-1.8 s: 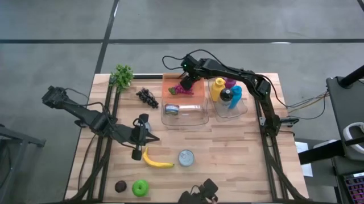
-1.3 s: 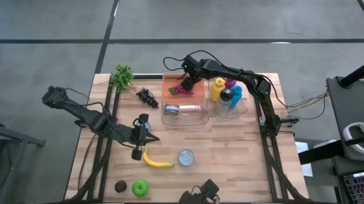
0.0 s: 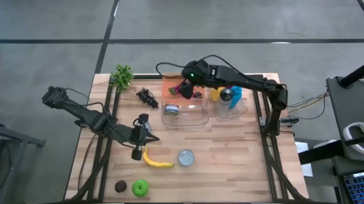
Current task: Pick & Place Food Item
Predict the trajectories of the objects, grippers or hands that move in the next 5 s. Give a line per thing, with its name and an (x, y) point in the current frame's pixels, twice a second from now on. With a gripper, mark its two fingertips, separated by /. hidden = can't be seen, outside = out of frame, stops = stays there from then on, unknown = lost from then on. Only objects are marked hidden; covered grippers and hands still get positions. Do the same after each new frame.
robot's left gripper: (159, 139)/(159, 140) (159, 139)/(159, 140) (159, 139)/(159, 140) (157, 132)/(157, 133) (148, 109)/(148, 109) (141, 95)/(142, 96) (144, 98)/(148, 101) stops
robot's right gripper: (183, 83)/(189, 74) (186, 105)/(189, 97) (188, 135)/(190, 125) (188, 146)/(189, 137) (189, 147)/(191, 137) (192, 147)/(193, 138) (191, 149)/(193, 139) (190, 152)/(191, 142) stops

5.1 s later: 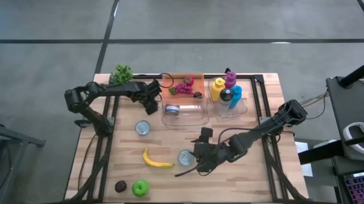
black grape bunch: (147, 98) (147, 98) (148, 98) (149, 98) (151, 95) (151, 90) (155, 83) (163, 75) (171, 75) (177, 78) (177, 82)
robot's left gripper: (147, 98)/(149, 102) (147, 99)/(149, 103) (147, 99)/(148, 102) (146, 101)/(146, 101) (148, 97)/(148, 97) (148, 91)/(148, 91) (151, 82)/(151, 83) (159, 75)/(160, 75) (169, 77)/(169, 77) (175, 80)/(175, 80) (175, 81)/(175, 81)

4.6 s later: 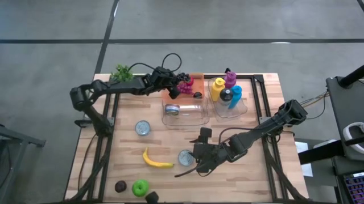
black grape bunch: (179, 79) (177, 82) (176, 85) stops
robot's left gripper: (176, 80)/(176, 80) (174, 80)/(175, 81) (172, 79)/(176, 83) (164, 81)/(167, 86) (162, 112)/(163, 117) (156, 136)/(157, 141) stops
robot's right gripper: (189, 152)/(190, 143) (189, 152)/(190, 143) (189, 152)/(190, 143) (189, 153)/(190, 143) (191, 155)/(192, 150) stops

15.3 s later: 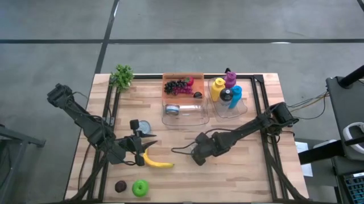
silver tin can: (199, 152) (202, 149) (202, 148) (204, 145) (206, 142) (209, 138) (210, 139) hidden hidden hidden hidden
robot's right gripper: (202, 149)/(202, 149) (205, 149)/(205, 149) (206, 148)/(206, 148) (207, 150)/(207, 150) (207, 148)/(207, 148) (205, 149)/(206, 146) (203, 150)/(203, 141) (206, 152)/(201, 140) (205, 145)/(199, 136) (205, 145)/(200, 137) (205, 144)/(201, 138)

